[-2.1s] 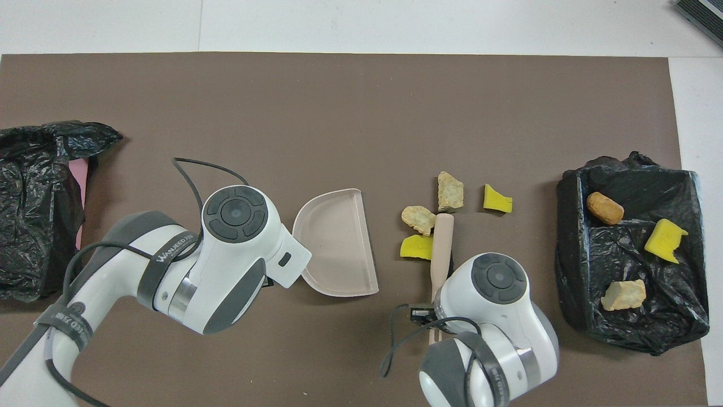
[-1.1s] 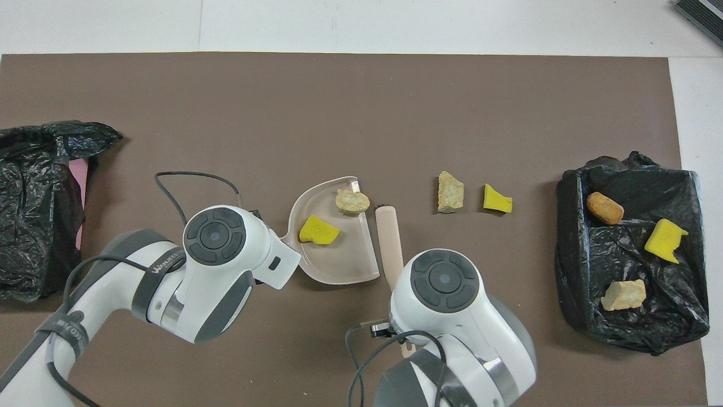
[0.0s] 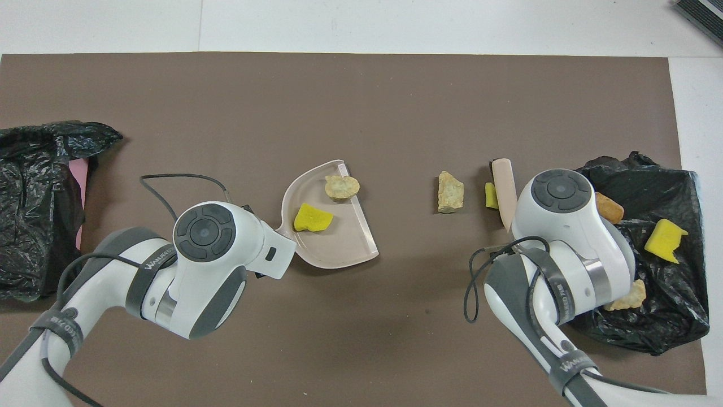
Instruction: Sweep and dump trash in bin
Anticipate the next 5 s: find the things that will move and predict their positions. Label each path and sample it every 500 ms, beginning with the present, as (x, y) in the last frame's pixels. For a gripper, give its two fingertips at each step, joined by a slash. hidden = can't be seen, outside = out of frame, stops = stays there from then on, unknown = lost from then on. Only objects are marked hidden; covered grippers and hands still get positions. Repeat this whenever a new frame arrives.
beige dustpan: (316, 220) (319, 222) (320, 225) (322, 232) (327, 236) (321, 228) (295, 198) (236, 169) (161, 151) (69, 164) (0, 200)
beige hand brush: (511, 223) (480, 232) (418, 257) (373, 276) (371, 268) (371, 265) (374, 270) (366, 293) (348, 331) (346, 342) (345, 343)
rounded tan scrap: (341, 187) (345, 188) (345, 192) (350, 199) (358, 203) (353, 196) (326, 167) (270, 137) (202, 117) (115, 129) (35, 170)
yellow sponge chunk: (313, 218) (316, 220) (317, 223) (316, 224) (320, 223) (315, 216) (288, 189) (230, 160) (160, 142) (73, 153) (5, 181)
angular tan scrap: (450, 192) (433, 202) (378, 231) (326, 249) (328, 248) (323, 240) (296, 213) (238, 186) (167, 170) (80, 182) (9, 211)
yellow sponge wedge: (496, 197) (475, 205) (420, 230) (358, 250) (367, 254) (365, 249) (334, 224) (277, 200) (199, 186) (108, 202) (19, 241)
robot's left gripper: (263, 248)/(259, 234) (267, 250)/(262, 236) (267, 254)/(262, 240) (270, 260)/(266, 246) (277, 261)/(273, 247) (272, 253)/(269, 239) (239, 222)/(235, 209) (188, 186)/(185, 171) (94, 176)/(92, 160) outside outside
robot's right gripper: (528, 266)/(516, 268) (509, 269)/(498, 273) (444, 299)/(434, 304) (400, 320)/(389, 326) (401, 318)/(389, 323) (396, 320)/(384, 325) (398, 323)/(386, 328) (388, 345)/(375, 347) (358, 387)/(345, 388) stops

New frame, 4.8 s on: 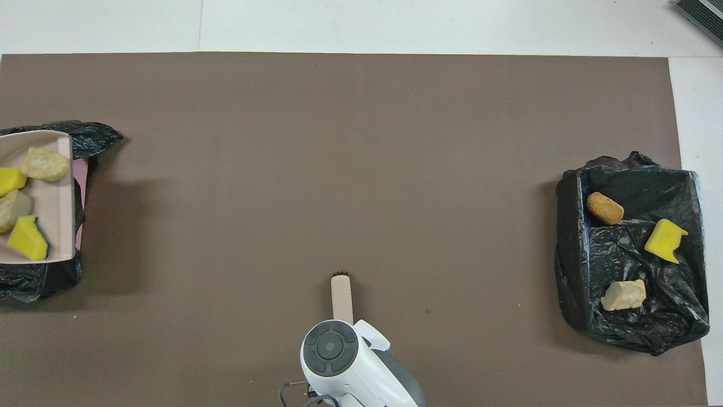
beige dustpan: (0, 198) (0, 206) (0, 210) hidden hidden (11, 203) (85, 186) (174, 178) (252, 176) (317, 176) (336, 182)
rounded tan scrap: (45, 165) (12, 180) (19, 182) (12, 189) (14, 188) hidden hidden hidden hidden (14, 188) (14, 188)
angular tan scrap: (9, 211) hidden hidden (0, 222) (0, 226) hidden hidden hidden hidden (0, 226) (0, 226)
yellow sponge wedge: (27, 239) (2, 248) hidden (3, 256) (3, 260) (3, 260) (3, 260) hidden hidden (3, 260) (3, 260)
robot's left gripper: outside outside outside outside outside outside (25, 240)/(8, 229) (144, 236)/(127, 231) (244, 230)/(227, 227) (323, 225)/(308, 224) (340, 225)/(325, 225)
robot's right gripper: (357, 393)/(344, 394) (363, 379)/(341, 380) (403, 325)/(357, 321) (502, 264)/(452, 263) (611, 222)/(547, 219) (664, 196)/(594, 189) (669, 192)/(599, 184) (684, 193)/(614, 182) (684, 196)/(615, 186) (688, 208)/(618, 197) (697, 208)/(628, 196)

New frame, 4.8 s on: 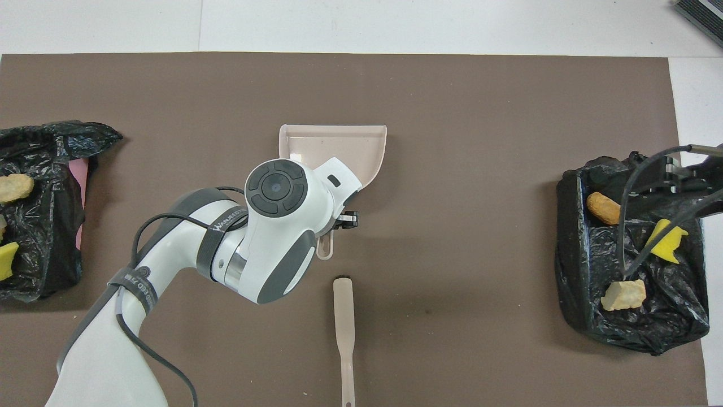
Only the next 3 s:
robot's left gripper: (335, 223)/(321, 222) (348, 223)/(316, 223) (297, 181)/(252, 188) (219, 164)/(170, 167) (155, 171)/(102, 170) (122, 190)/(65, 187) (107, 207)/(45, 203)

